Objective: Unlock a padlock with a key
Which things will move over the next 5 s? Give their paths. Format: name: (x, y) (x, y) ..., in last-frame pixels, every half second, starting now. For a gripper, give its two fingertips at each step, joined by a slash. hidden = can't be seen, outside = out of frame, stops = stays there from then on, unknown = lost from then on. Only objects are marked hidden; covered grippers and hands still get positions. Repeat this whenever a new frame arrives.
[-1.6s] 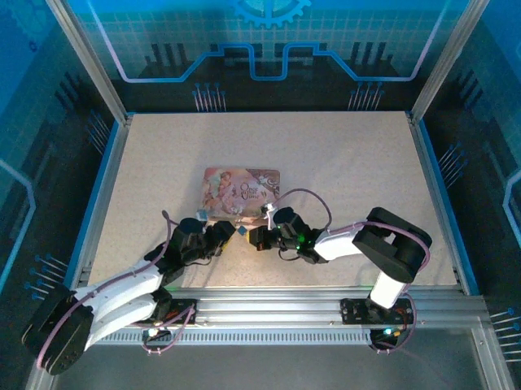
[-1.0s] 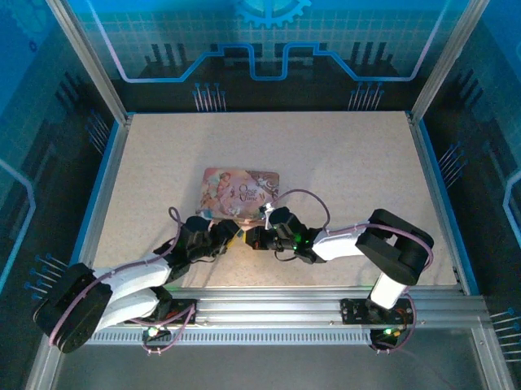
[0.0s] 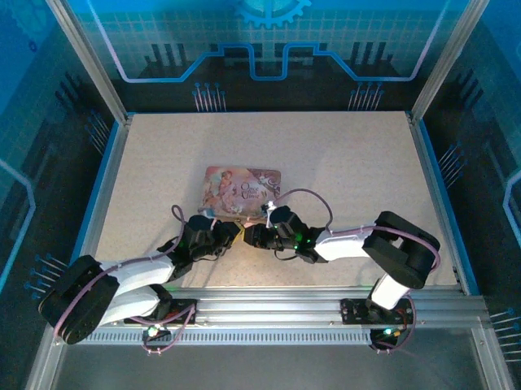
robot's right gripper: (244, 231)/(248, 232) (249, 226)/(259, 227) (254, 232)/(273, 217) (253, 247)/(260, 224) (250, 239)/(255, 224) (251, 233)/(253, 225) (252, 228)/(252, 227) stops

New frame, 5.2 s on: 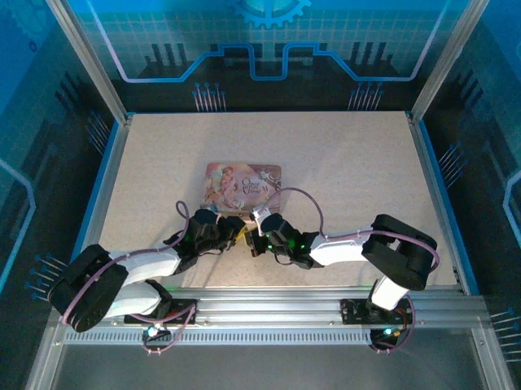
small silver key: hidden hidden (248, 232) (238, 228) (238, 227) (239, 227) (243, 226) (246, 225) (247, 225) (247, 226) hidden
robot's left gripper: (243, 224)/(245, 219) (239, 227)/(244, 218) (232, 226)/(239, 216) (220, 225)/(229, 212) (196, 209)/(210, 192) (201, 203)/(214, 194) (209, 210)/(220, 203) (210, 216)/(221, 208) stops
robot's right gripper: (248, 230)/(248, 230) (252, 232)/(252, 232) (257, 231)/(257, 231) (258, 232)/(262, 233) (260, 223)/(270, 223) (257, 213)/(270, 212) (261, 204)/(275, 201) (264, 211)/(278, 206) (255, 217)/(267, 212) (250, 217)/(260, 213) (250, 217)/(257, 213)

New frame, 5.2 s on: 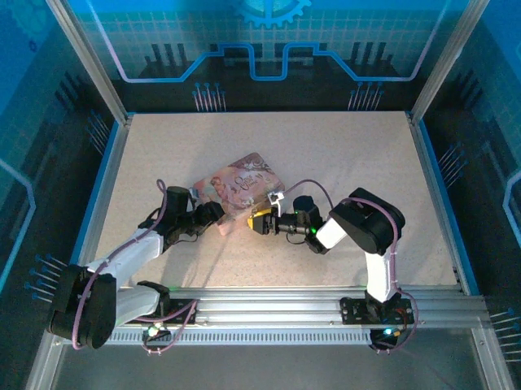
small blue padlock: (251, 219) (252, 219) (252, 221) (252, 221) (254, 222) (254, 221) (254, 221) (254, 219) (258, 215) (263, 214) (271, 215)
small silver key: hidden (250, 227) (249, 227) (249, 227) (250, 229) (250, 229) (248, 228) (249, 226) (252, 221) (257, 219) (266, 221)
robot's right gripper: (249, 217)/(256, 213) (252, 218)/(257, 215) (255, 216)/(257, 215) (257, 216)/(257, 215) (259, 216)/(259, 216) (259, 215)/(260, 215) (258, 215)/(259, 215) (258, 213)/(259, 214) (262, 209)/(262, 209) (266, 206)/(267, 206) (273, 206)/(273, 206)

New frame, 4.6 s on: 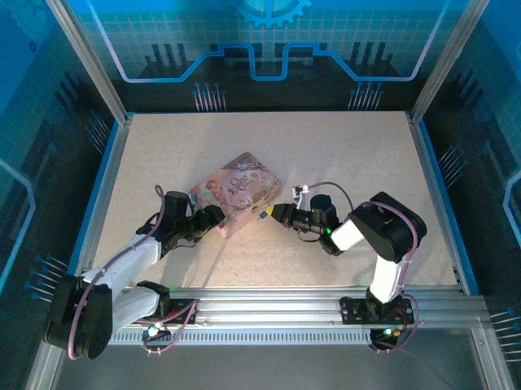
small blue padlock: (265, 214) (273, 216) (293, 234) (303, 250) (304, 256) stops
small silver key: (259, 219) (268, 222) (292, 241) (302, 257) (304, 263) stops
robot's left gripper: (209, 223)/(222, 213) (199, 220)/(216, 210) (187, 225)/(211, 213) (187, 224)/(210, 212) (186, 224)/(210, 212) (186, 224)/(210, 212) (186, 224)/(209, 212) (185, 221)/(208, 209) (165, 204)/(191, 192) (147, 194)/(177, 184) (146, 193)/(176, 185)
robot's right gripper: (270, 207)/(270, 207) (277, 208)/(278, 208) (297, 225)/(297, 225) (306, 241)/(306, 241) (306, 250)/(307, 250) (303, 250)/(304, 250) (301, 249)/(307, 248) (306, 232)/(317, 230) (326, 201)/(347, 201) (345, 191)/(373, 195) (349, 189)/(378, 192)

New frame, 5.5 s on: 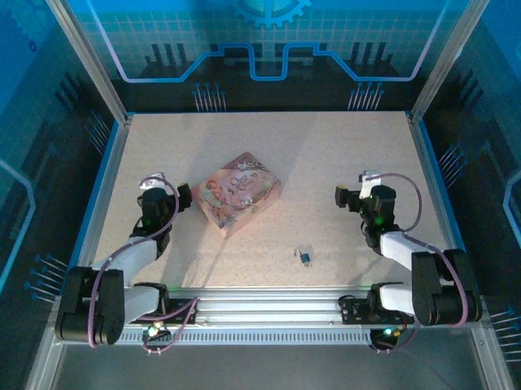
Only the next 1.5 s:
robot's left gripper: (150, 191)/(178, 183) (155, 187)/(183, 182) (165, 179)/(192, 176) (167, 177)/(194, 175)

